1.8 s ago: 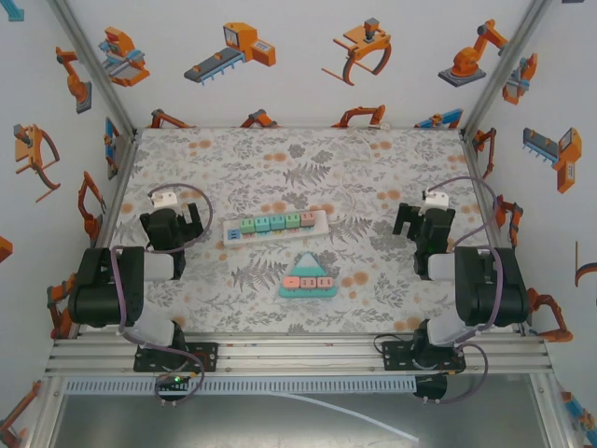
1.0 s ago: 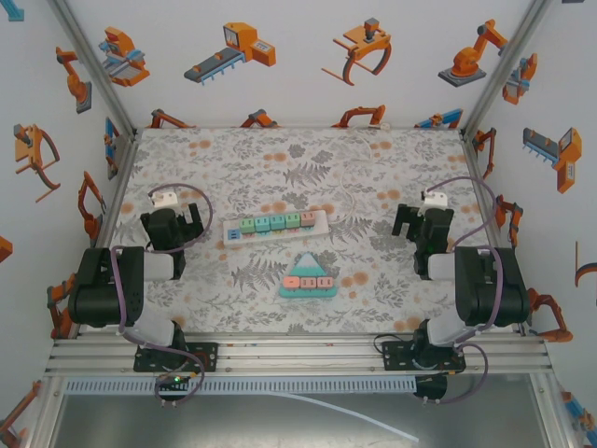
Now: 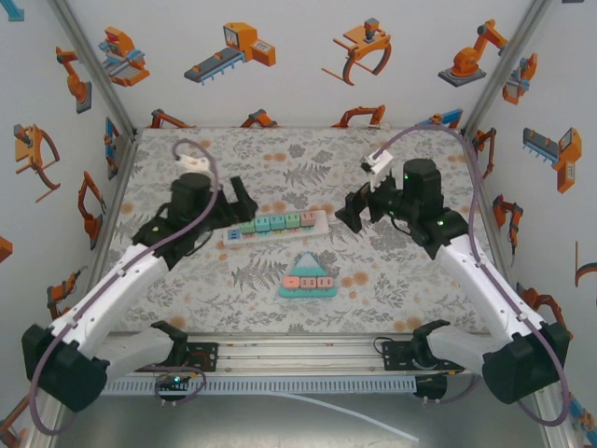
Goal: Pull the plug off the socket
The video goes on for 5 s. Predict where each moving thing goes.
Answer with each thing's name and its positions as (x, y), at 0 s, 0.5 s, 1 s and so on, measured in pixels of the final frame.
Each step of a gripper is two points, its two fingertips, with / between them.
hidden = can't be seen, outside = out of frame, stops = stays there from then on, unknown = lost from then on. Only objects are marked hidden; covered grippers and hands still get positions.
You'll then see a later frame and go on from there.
robot's left gripper: (218, 195)/(249, 189) (274, 235)/(301, 237) (287, 243)/(310, 244) (289, 248)/(309, 248) (289, 254)/(305, 254) (289, 255)/(303, 255) (289, 256)/(303, 256) (294, 259)/(308, 258) (295, 258)/(309, 259) (294, 262)/(310, 263) (295, 265)/(310, 265)
robot's right gripper: (335, 198)/(359, 176) (323, 260)/(334, 230) (318, 292)/(317, 267) (312, 285)/(311, 275) (309, 284)/(307, 274) (307, 283)/(305, 272) (308, 284)/(305, 273) (313, 286)/(310, 276) stops

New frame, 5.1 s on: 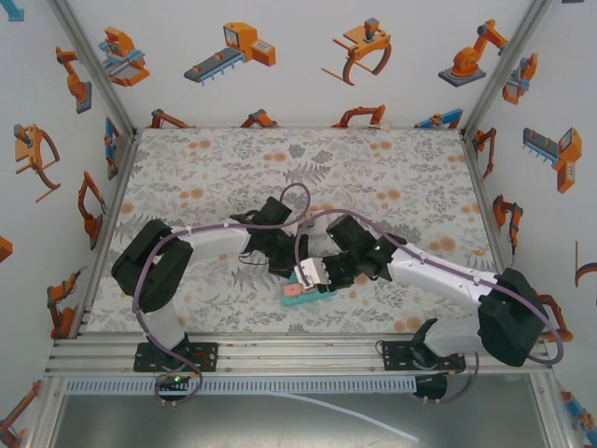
pink plug: (325, 282) (320, 275) (332, 229) (356, 222) (356, 239) (360, 243) hidden hidden hidden hidden hidden
pink plug: (310, 287) (311, 287) (307, 275) stops
salmon pink plug: (293, 290) (294, 290) (290, 280) stops
robot's left gripper: (296, 266)/(311, 266) (298, 267)/(311, 266) (289, 248)/(305, 251) (279, 224)/(299, 231) (271, 231)/(294, 243) (269, 229)/(294, 240) (259, 227)/(287, 234) (252, 228)/(280, 230) (266, 239)/(286, 236) (287, 244)/(301, 242) (292, 249)/(303, 249)
robot's right gripper: (312, 289)/(309, 279) (299, 273)/(297, 261) (326, 213)/(332, 206) (362, 200)/(368, 203) (361, 220)/(367, 223) (366, 224)/(377, 228) (339, 213)/(350, 205) (301, 278)/(298, 260) (297, 281)/(294, 272) (296, 280)/(293, 270) (294, 277)/(292, 267)

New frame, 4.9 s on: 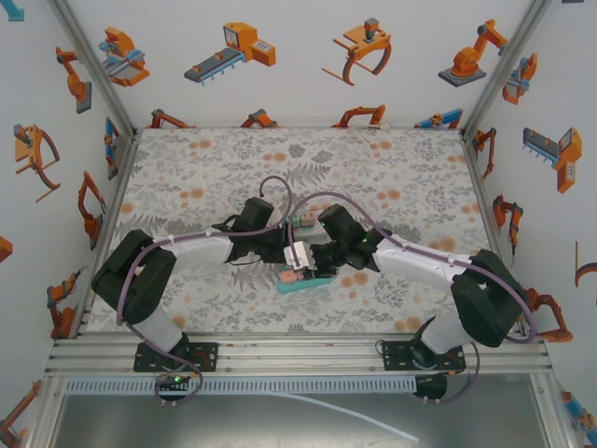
pink plug: (304, 273) (307, 276) (308, 278) (307, 274) (319, 263) (340, 251) (362, 239) (363, 247) (365, 255) (366, 259) hidden
robot's left gripper: (291, 249)/(303, 249) (292, 250)/(304, 251) (295, 253)/(306, 254) (296, 255)/(307, 255) (295, 256)/(306, 257) (281, 254)/(300, 257) (282, 229)/(299, 236) (273, 233)/(295, 244) (270, 231)/(294, 241) (250, 230)/(278, 233) (234, 238)/(262, 234)
robot's right gripper: (294, 277)/(292, 267) (294, 277)/(292, 268) (296, 279)/(294, 269) (297, 280)/(295, 270) (291, 268)/(290, 257) (331, 214)/(337, 207) (368, 218)/(374, 221) (370, 236)/(376, 239) (374, 237)/(385, 244) (336, 225)/(347, 217) (289, 284)/(288, 265)

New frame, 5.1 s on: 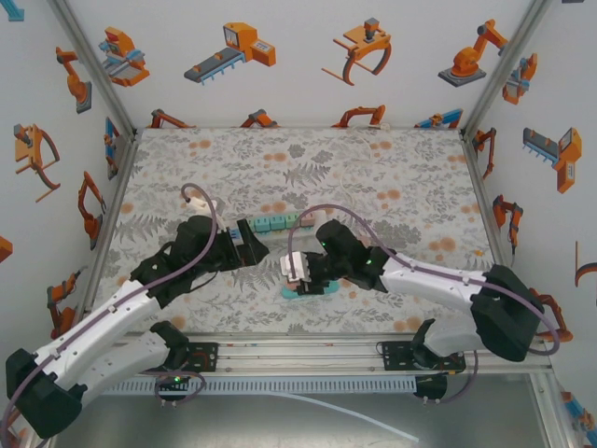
teal triangular socket: (310, 278) (305, 280) (302, 282) stops
salmon pink plug: (294, 282) (291, 286) (289, 288) (288, 287) (286, 287) (286, 287) (285, 287) (292, 273) (343, 225) (374, 211) (377, 234)
robot's left gripper: (232, 239)/(260, 234) (238, 247)/(266, 242) (275, 253)/(294, 249) (275, 266)/(287, 264) (278, 265)/(289, 263) (279, 266)/(288, 264) (279, 267)/(288, 266) (276, 266)/(288, 265) (270, 250)/(289, 252) (257, 221)/(281, 231) (239, 217)/(266, 218)
robot's right gripper: (286, 288)/(283, 270) (285, 292)/(282, 281) (284, 295)/(279, 285) (282, 294)/(277, 284) (279, 292)/(275, 282) (279, 293)/(275, 283) (278, 291)/(274, 281) (275, 283)/(271, 272) (323, 196)/(329, 188) (389, 197)/(395, 202) (382, 219)/(390, 228)

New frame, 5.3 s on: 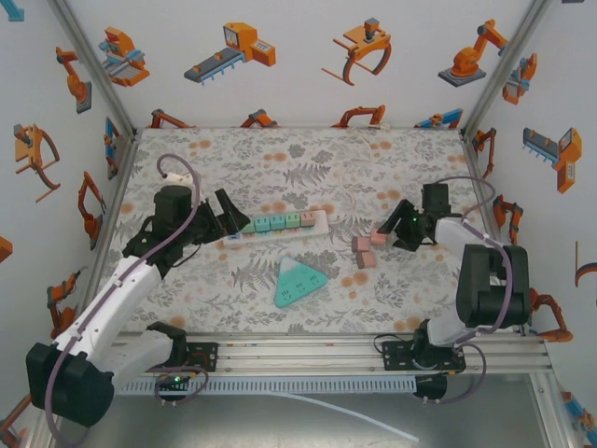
white power strip: (276, 228) (276, 228) (277, 228) (279, 244) (279, 245) (279, 245) (279, 245) (279, 245) (278, 245) stops
pink plug: (308, 218) (308, 218) (309, 218) (312, 231) (312, 234) (312, 234) (312, 234) (312, 234) (311, 234) (309, 234) (310, 224)
green plug: (292, 220) (292, 220) (294, 220) (296, 233) (297, 237) (297, 237) (297, 237) (296, 237) (295, 238) stops
robot's left gripper: (213, 214)/(240, 205) (199, 215)/(216, 205) (220, 218)/(230, 212) (220, 236)/(230, 230) (214, 241)/(228, 233) (210, 237)/(225, 231) (214, 239)/(229, 232) (218, 245)/(233, 239) stops
robot's right gripper: (389, 220)/(401, 231) (328, 178)/(341, 182) (320, 197)/(331, 200) (320, 210)/(330, 212) (321, 207)/(335, 208) (311, 202)/(320, 189) (301, 231)/(300, 216) (299, 236)/(297, 226) (297, 233)/(296, 224) (295, 232)/(295, 223) (293, 227)/(292, 217)

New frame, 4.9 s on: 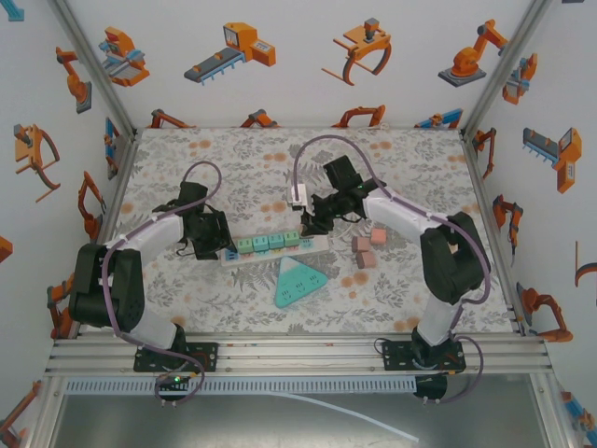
pink plug: (307, 231) (322, 200) (364, 204) (368, 211) (370, 214) hidden hidden hidden hidden hidden hidden
robot's left gripper: (215, 243)/(230, 237) (209, 241)/(227, 234) (211, 215)/(235, 206) (203, 222)/(230, 213) (191, 229)/(218, 216) (193, 235)/(217, 221) (204, 239)/(221, 229) (215, 245)/(227, 238) stops
robot's right gripper: (293, 229)/(292, 220) (312, 183)/(317, 177) (367, 183)/(373, 185) (368, 192)/(380, 197) (348, 176)/(362, 172) (288, 228)/(288, 210) (282, 242)/(280, 230) stops

